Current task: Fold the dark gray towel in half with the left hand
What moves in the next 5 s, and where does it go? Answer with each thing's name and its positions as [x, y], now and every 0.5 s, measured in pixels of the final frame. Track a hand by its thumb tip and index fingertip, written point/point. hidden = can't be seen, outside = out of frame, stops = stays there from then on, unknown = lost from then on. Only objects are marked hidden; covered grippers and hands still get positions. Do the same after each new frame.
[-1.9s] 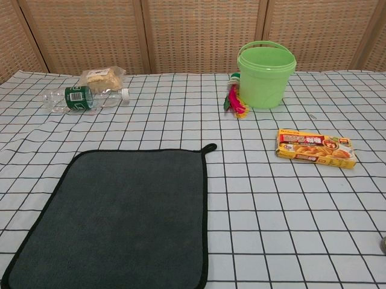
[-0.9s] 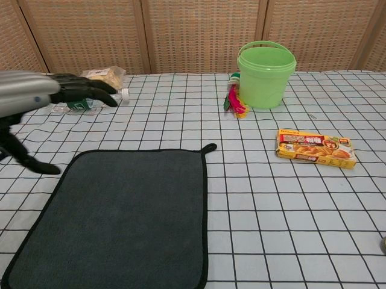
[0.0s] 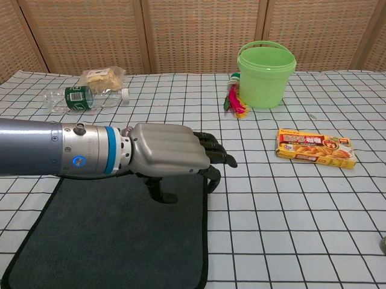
dark gray and yellow towel: [120, 224] [120, 224] [120, 224] [120, 224] [118, 224] [115, 225] [104, 226] [89, 224] [77, 222] [73, 219] [71, 219]
left robot hand: [176, 199]/[209, 192] [189, 205]/[217, 200] [187, 206]/[213, 200] [184, 205]/[203, 200] [182, 203]/[193, 199] [173, 200]/[179, 195] [142, 193]/[148, 189] [89, 201]/[97, 197] [55, 204]/[63, 199] [44, 198]/[51, 194] [36, 200]/[43, 197]

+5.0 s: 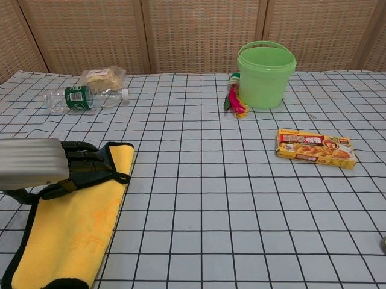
left robot hand: [36, 200]/[43, 197] [35, 200]/[43, 197] [32, 199]/[43, 196] [27, 186]/[82, 155] [85, 175]/[122, 158] [111, 175]/[130, 168] [116, 175]/[125, 172] [116, 176]/[121, 173] [113, 173]/[118, 171] [94, 159]/[98, 157] [69, 149]/[78, 141]

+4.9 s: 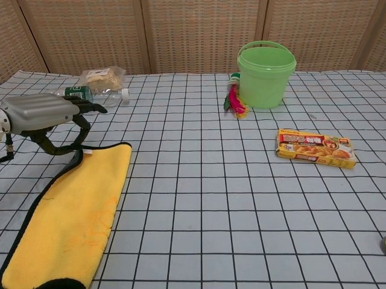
left robot hand: [71, 149]/[75, 146] [60, 151]/[90, 124] [47, 140]/[80, 96] [30, 195]/[57, 170] [11, 246]/[36, 229] [1, 280]/[22, 264] [0, 288]/[17, 280] [5, 288]/[20, 283] [9, 288]/[20, 283] [8, 288]/[17, 283] [4, 288]/[30, 271]

